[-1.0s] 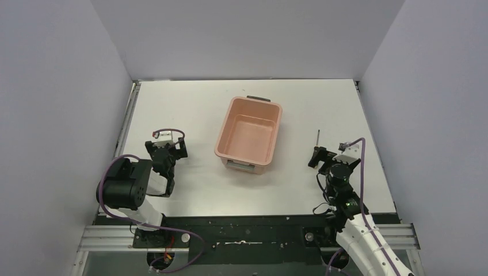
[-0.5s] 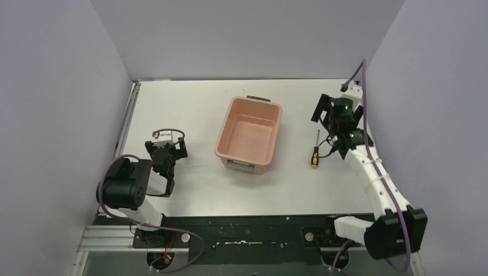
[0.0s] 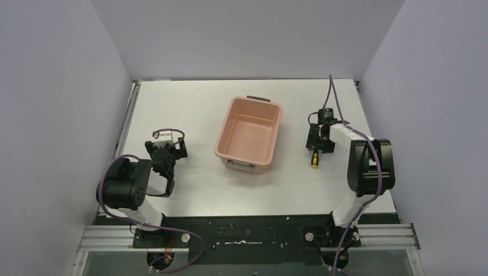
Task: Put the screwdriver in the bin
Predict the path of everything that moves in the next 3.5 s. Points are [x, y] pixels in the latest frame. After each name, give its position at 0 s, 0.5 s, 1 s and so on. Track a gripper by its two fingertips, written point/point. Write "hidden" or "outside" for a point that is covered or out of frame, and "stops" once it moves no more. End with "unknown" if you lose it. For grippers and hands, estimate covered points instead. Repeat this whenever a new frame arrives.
screwdriver with yellow and black handle: [316, 149] [321, 120] [282, 105] [247, 127] [254, 146] stops
right gripper: [313, 149]/[319, 150] [318, 121]/[324, 122] [279, 106]/[286, 107] [245, 127]/[250, 127] [246, 145]/[259, 145] [239, 129]/[270, 130] [290, 123]/[331, 122] [304, 160]/[342, 159]

